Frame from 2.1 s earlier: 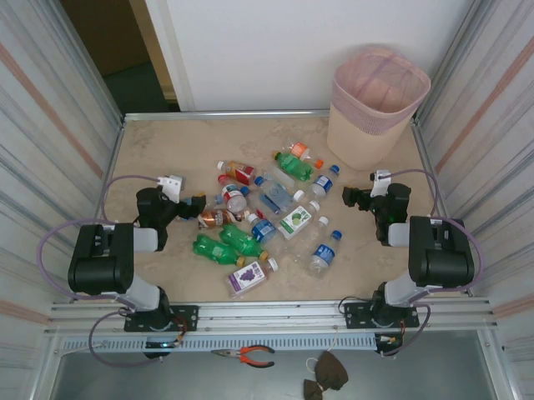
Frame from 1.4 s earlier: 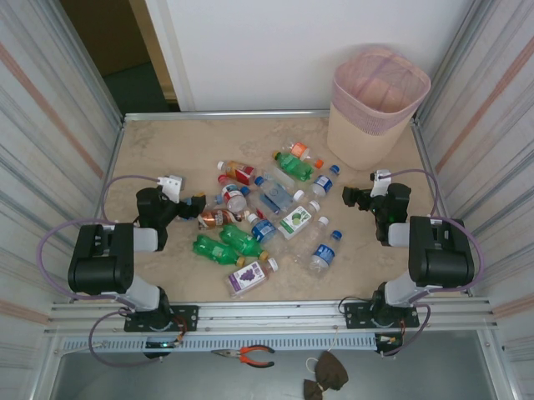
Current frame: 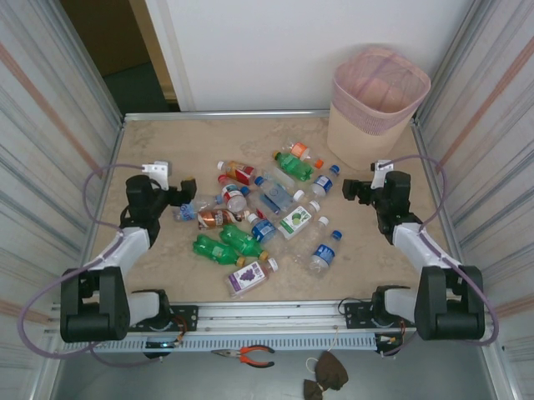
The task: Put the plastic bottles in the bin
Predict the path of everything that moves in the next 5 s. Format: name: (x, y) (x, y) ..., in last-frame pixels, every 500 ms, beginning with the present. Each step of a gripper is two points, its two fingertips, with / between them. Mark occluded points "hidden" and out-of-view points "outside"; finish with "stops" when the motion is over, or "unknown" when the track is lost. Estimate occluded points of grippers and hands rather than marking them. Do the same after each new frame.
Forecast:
blue-label water bottle: (325, 253) (325, 253) (325, 253) (325, 253) (325, 253) (325, 253) (326, 254) (328, 255) hidden hidden (368, 144)
robot's left gripper: (164, 177)/(192, 180) (164, 178)/(189, 174) (162, 186)/(187, 185) (152, 183)/(176, 181) stops
robot's right gripper: (348, 180)/(376, 180) (343, 199)/(367, 206) (322, 240)/(346, 249) (313, 255)/(337, 267) (314, 258)/(335, 271) (314, 260)/(334, 273) (316, 263)/(335, 275) (316, 264)/(334, 274) (318, 265)/(334, 275) (333, 246)/(350, 255) (355, 182)/(375, 188)

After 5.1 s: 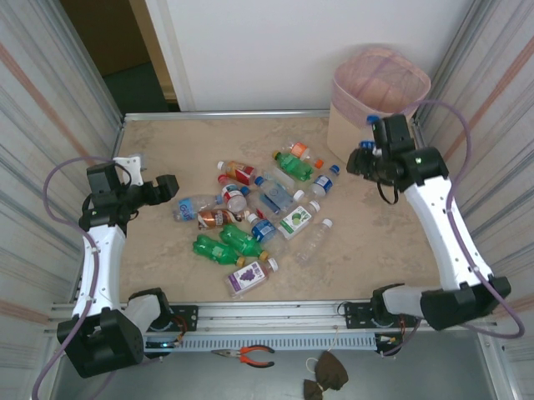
blue-label water bottle: (368, 144) (378, 89) (379, 66) (365, 89) (370, 111) (380, 130) (386, 144) (374, 138) hidden hidden hidden
bin with pink liner: (375, 108) (375, 108) (375, 108) (375, 108) (376, 114) (388, 133) (398, 148) (394, 144) (397, 136) stops
robot's right gripper: (356, 165)/(375, 170) (371, 93)/(390, 99) (364, 86)/(381, 90) (359, 112)/(374, 114) (367, 136)/(383, 137) (390, 158)/(407, 161) (378, 167)/(396, 170) (364, 161)/(381, 165) (376, 161)/(399, 166) (381, 146)/(406, 152) (385, 128)/(414, 135)

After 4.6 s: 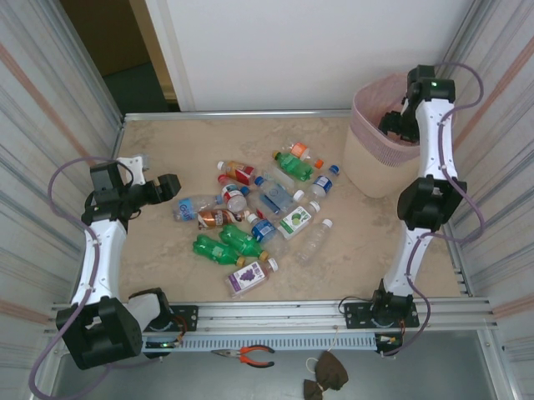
blue-label water bottle: (322, 184) (322, 184) (322, 184) (322, 184) (322, 184) hidden hidden hidden hidden hidden (390, 98)
robot's right gripper: (384, 138)/(410, 145) (381, 129)/(411, 135) (348, 152)/(374, 161) (320, 178)/(342, 189) (311, 185)/(330, 196) (307, 188)/(325, 199) (309, 190)/(323, 199) (312, 190)/(327, 199) (313, 176)/(330, 182) (334, 141)/(354, 144) (384, 110)/(405, 115)

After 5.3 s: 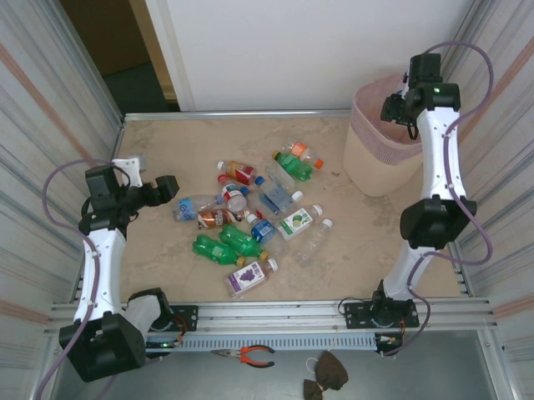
blue-label water bottle: (400, 101) hidden hidden hidden hidden (390, 155) stops
robot's left gripper: (155, 183)/(176, 181) (155, 184)/(176, 181) (156, 185)/(176, 181) (160, 188)/(180, 184) (178, 198)/(198, 194) (195, 194)/(216, 186) (218, 196)/(239, 186) (223, 205)/(244, 195) (228, 205)/(247, 197) (227, 209)/(246, 200) (227, 208)/(244, 200)
robot's right gripper: (389, 115)/(409, 118) (382, 142)/(401, 143) (380, 163)/(399, 164) (376, 158)/(402, 160) (379, 138)/(409, 141) (382, 130)/(413, 133) (387, 114)/(421, 119) stops

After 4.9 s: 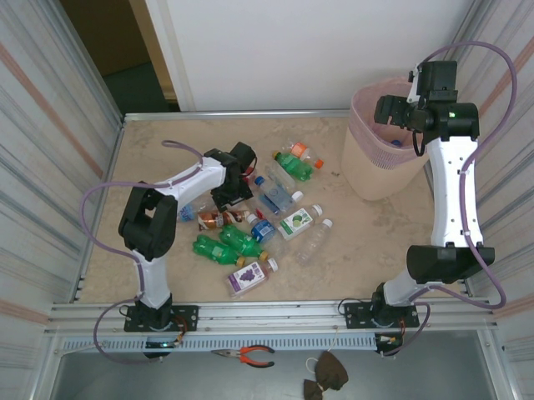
red-capped clear bottle: (231, 193) (229, 188) hidden hidden (280, 145) (298, 148) (303, 140) (340, 109) (391, 95) (402, 117) hidden
robot's left gripper: (228, 208)/(244, 201) (227, 204)/(241, 198) (223, 192)/(239, 186) (241, 177)/(255, 181) (270, 172)/(276, 184) (285, 175)/(288, 189) (284, 170)/(288, 193) (271, 167)/(281, 190) (251, 170)/(270, 185) (242, 170)/(262, 182) (243, 173)/(262, 184)
robot's right gripper: (385, 111)/(419, 116) (384, 111)/(418, 116) (380, 113)/(414, 119) (331, 136)/(353, 140) (293, 155)/(304, 136) (283, 163)/(287, 145) (285, 158)/(289, 144) (322, 110)/(336, 103) (388, 91)/(405, 93) (396, 127)/(412, 127) (392, 155)/(407, 154)

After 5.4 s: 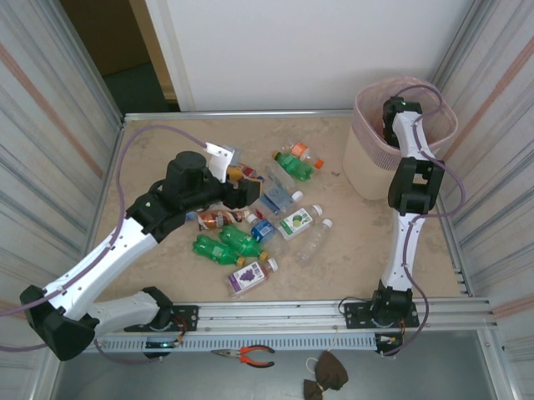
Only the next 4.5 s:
clear bottle with light blue label: (195, 208) (195, 208) (195, 208) (195, 208) (195, 208) (195, 208) (195, 208) (196, 206) (198, 204) (196, 197)
robot's left gripper: (243, 174)/(261, 184) (240, 174)/(258, 182) (226, 182)/(247, 188) (212, 198)/(233, 201) (185, 219)/(208, 215) (180, 205)/(198, 218) (175, 200)/(190, 217) (181, 205)/(192, 221) (184, 203)/(193, 216) (183, 201)/(193, 212)
robot's right gripper: (384, 167)/(399, 166) (379, 165)/(403, 164) (387, 138)/(415, 138) (388, 119)/(419, 120) (378, 106)/(411, 106) (375, 108)/(408, 107) (375, 105)/(408, 105) (375, 105)/(408, 104) (374, 106)/(407, 106) (370, 108)/(402, 107)

